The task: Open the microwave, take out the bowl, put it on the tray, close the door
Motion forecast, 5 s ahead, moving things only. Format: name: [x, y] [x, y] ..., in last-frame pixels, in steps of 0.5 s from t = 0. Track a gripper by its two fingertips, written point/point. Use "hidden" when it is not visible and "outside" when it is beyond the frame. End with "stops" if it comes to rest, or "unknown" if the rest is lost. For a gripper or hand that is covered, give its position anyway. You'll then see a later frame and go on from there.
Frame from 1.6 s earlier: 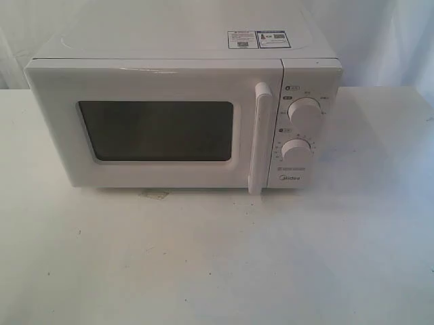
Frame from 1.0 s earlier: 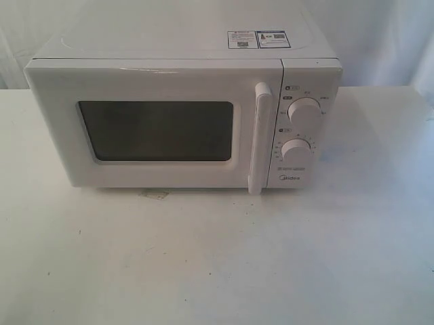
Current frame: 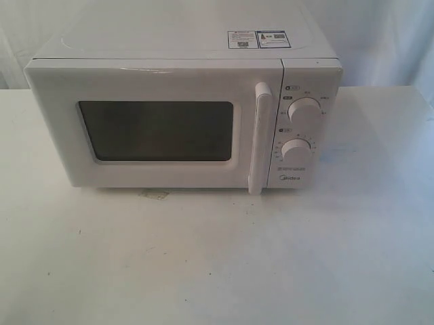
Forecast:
robot's right gripper: outside outside outside outside outside [340, 125]/[340, 125] [279, 142]/[279, 141] [270, 121]/[292, 101] [249, 131]/[266, 111] [236, 135]/[253, 117] [235, 144]/[247, 124]

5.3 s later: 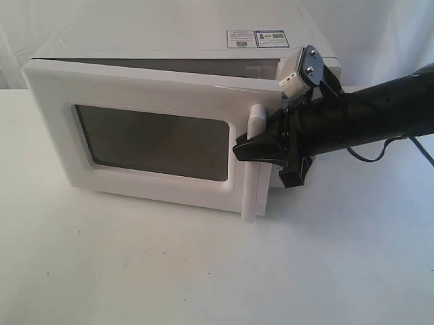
white microwave door: [155, 138] [156, 139] [155, 143] [155, 145] [153, 152] [119, 178] [68, 202] [39, 202] stops
robot's right gripper: [235, 156]/[237, 150] [241, 154]/[244, 147] [276, 185]/[291, 159] [311, 115]/[313, 114] [281, 87]/[282, 87] [256, 107]/[256, 107] [156, 171]/[156, 171] [155, 138]/[155, 138] [160, 144]/[160, 144] [193, 143]/[193, 143] [98, 192]/[98, 192]

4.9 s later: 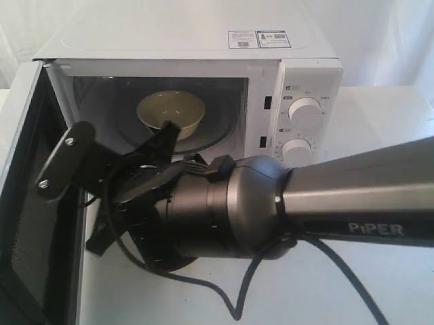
robot's right gripper: [134, 177]/[134, 177] [65, 130]/[65, 130] outside [205, 85]/[205, 85] [188, 156]/[188, 156] [194, 174]/[194, 173] [175, 170]/[175, 169] [154, 182]/[155, 145] [146, 174]/[147, 133] [150, 167]/[155, 128] [156, 164]/[163, 126]

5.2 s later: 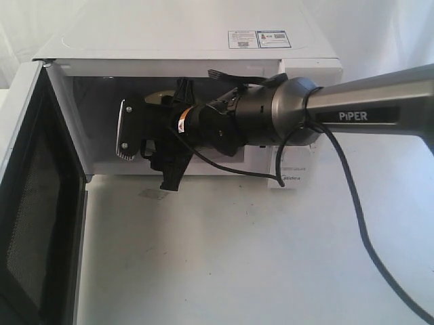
cream bowl: [171, 115] [171, 115] [171, 115] [171, 115] [171, 115] [171, 118] [161, 148] [174, 180] [281, 222] [324, 225] [350, 218]
robot's right gripper: [154, 160]/[161, 122] [151, 155]/[158, 118] [145, 153]/[153, 117] [155, 146]/[165, 112] [156, 149]/[166, 116] [162, 148]/[165, 136] [171, 151]/[171, 148] [152, 216]/[153, 212] [252, 283]/[252, 278] [326, 212]/[329, 210] [328, 222]/[330, 220]

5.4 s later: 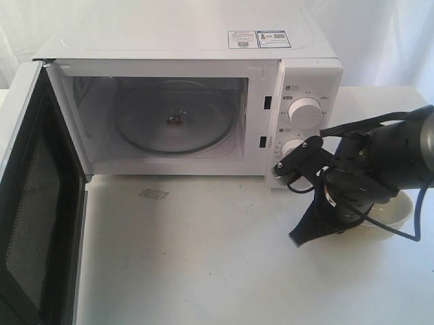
robot's right gripper: [333, 225]/[336, 223] [331, 235]/[350, 223] [334, 186]/[339, 185] [370, 193]/[370, 193] [371, 154]/[371, 154] [368, 145]/[368, 145] [370, 151]/[370, 151] [370, 151]/[370, 151] [375, 168]/[375, 168] [380, 177]/[380, 177] [385, 179]/[385, 179]

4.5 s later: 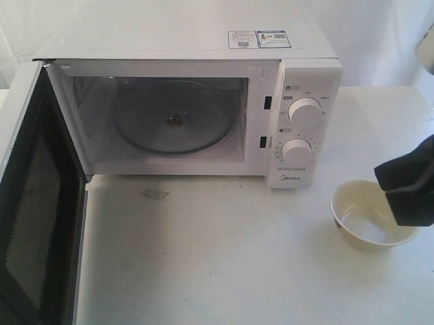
white microwave door: [39, 202] [39, 202] [105, 160] [157, 126] stops
robot's left gripper: outside outside [62, 125]/[62, 125] [32, 118]/[33, 120] outside outside stops
robot's right gripper: [382, 179]/[382, 179] [385, 179]/[385, 179] [365, 157]/[365, 157] [251, 184]/[252, 184] [232, 119]/[232, 119] [227, 101]/[228, 101] [215, 103]/[215, 103] [233, 67]/[233, 67] [235, 62]/[236, 62] [253, 46]/[253, 46] [365, 69]/[365, 69]

